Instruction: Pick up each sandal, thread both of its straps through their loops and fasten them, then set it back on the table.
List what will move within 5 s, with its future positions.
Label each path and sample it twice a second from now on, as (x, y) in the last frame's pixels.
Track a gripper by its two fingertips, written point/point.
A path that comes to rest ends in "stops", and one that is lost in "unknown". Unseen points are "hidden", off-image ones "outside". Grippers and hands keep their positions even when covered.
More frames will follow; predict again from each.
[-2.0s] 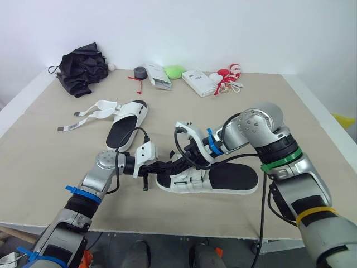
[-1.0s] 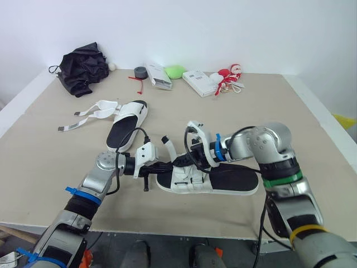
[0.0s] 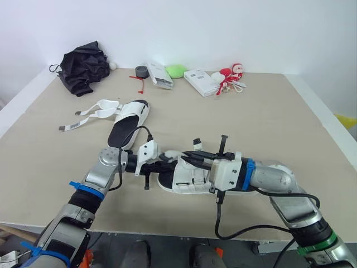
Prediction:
right gripper: (181, 157)/(182, 152) (194, 172)/(192, 165) (215, 184)/(215, 189) (215, 195)/(212, 208) (203, 204)/(198, 213) (193, 208)/(190, 212) (185, 174)/(184, 176) (176, 171)/(176, 173) (176, 172)/(176, 175) (177, 172)/(177, 174) (176, 178)/(176, 180)

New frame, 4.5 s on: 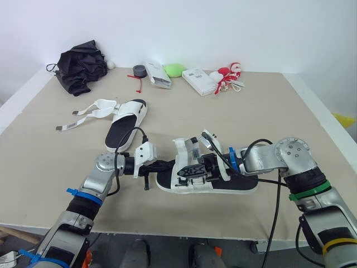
right gripper: (177, 172)/(177, 174) (176, 178)/(176, 180) (174, 184)/(174, 186) (171, 183)/(168, 188) (167, 167)/(167, 170) (168, 171)/(168, 173) (170, 174)/(170, 177) (173, 174)/(173, 179) (182, 172)/(177, 183) (187, 181)/(180, 194) (191, 189)/(182, 204)

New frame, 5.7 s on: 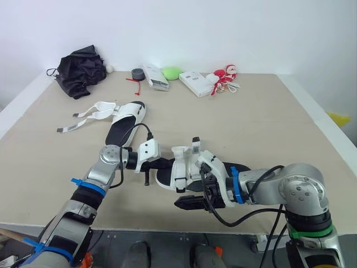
white and black sandal: (203, 172) (204, 165) (204, 161) (206, 164) (208, 166) (208, 166) (207, 165) (206, 164) (208, 162) (206, 160) (206, 160)
white and black sandal: (123, 123) (121, 124) (121, 123) (122, 122) (122, 122) (122, 123) (122, 123) (122, 123) (119, 121) (117, 119) (116, 120)
left gripper: (182, 164)/(182, 167) (184, 163)/(184, 166) (185, 163)/(185, 166) (186, 163)/(186, 166) (186, 163)/(186, 166) (186, 162)/(186, 166) (186, 162)/(186, 166) (185, 162)/(185, 166) (184, 151)/(184, 154) (153, 152)/(153, 155) (144, 150)/(144, 152)
right gripper: (186, 188)/(174, 204) (192, 184)/(180, 198) (192, 183)/(185, 191) (188, 192)/(186, 195) (180, 181)/(180, 184) (176, 158)/(176, 161) (177, 139)/(177, 141) (178, 119)/(178, 121) (223, 133)/(216, 139) (228, 165)/(224, 179) (211, 161)/(204, 178)

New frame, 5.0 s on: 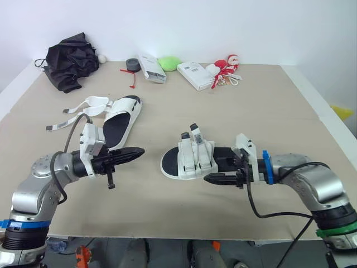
white and black sandal: (206, 160) (227, 147) (247, 135) (252, 135) stops
white and black sandal: (116, 120) (115, 121) (113, 121) (113, 121) (114, 121) (117, 119) (117, 119) (117, 119) (128, 124) (148, 138) (154, 153)
left gripper: (144, 150)/(144, 152) (151, 143)/(152, 145) (158, 135)/(159, 138) (158, 128)/(159, 131) (157, 121)/(158, 123) (113, 122)/(120, 125) (124, 116)/(136, 121) (131, 112)/(141, 116) (143, 120)/(146, 122) (162, 141)/(163, 143) (166, 162)/(166, 164)
right gripper: (211, 161)/(204, 178) (223, 143)/(218, 153) (235, 125)/(231, 129) (240, 128)/(233, 133) (244, 137)/(231, 144) (206, 135)/(197, 150) (197, 130)/(187, 146) (192, 126)/(180, 143) (195, 125)/(183, 140) (199, 130)/(190, 142) (200, 145)/(195, 153)

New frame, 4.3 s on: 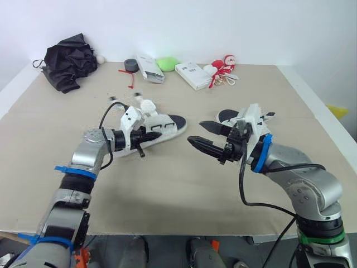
white and black sandal: (253, 137) (253, 137) (253, 137) (253, 137) (252, 138) (249, 140) (248, 138) (245, 139) stops
white and black sandal: (146, 132) (152, 147) (158, 161) (160, 161) (160, 162) (159, 162) (157, 162) (154, 163) stops
left gripper: (161, 133)/(162, 135) (164, 154)/(165, 156) (168, 175)/(168, 177) (169, 175)/(170, 177) (168, 173)/(170, 179) (164, 167)/(168, 184) (143, 153)/(143, 167) (141, 141)/(148, 135) (145, 133)/(153, 121) (146, 126)/(148, 122) (155, 136)/(156, 130)
right gripper: (199, 123)/(187, 138) (200, 139)/(193, 149) (201, 154)/(199, 159) (187, 158)/(186, 162) (178, 161)/(178, 165) (176, 162)/(176, 166) (175, 162)/(175, 166) (173, 164)/(173, 168) stops

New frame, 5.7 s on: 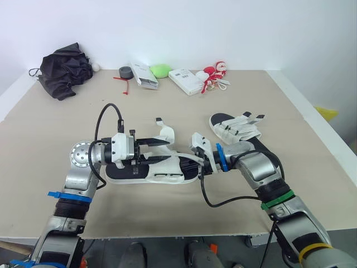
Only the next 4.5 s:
left gripper: (171, 156)/(170, 143) (151, 174)/(151, 163) (188, 162)/(187, 157) (186, 159)/(186, 155) (184, 156)/(184, 153) (182, 153)/(183, 150) (159, 148)/(159, 145) (147, 154)/(148, 152) (144, 167)/(144, 165) (140, 181)/(141, 179)

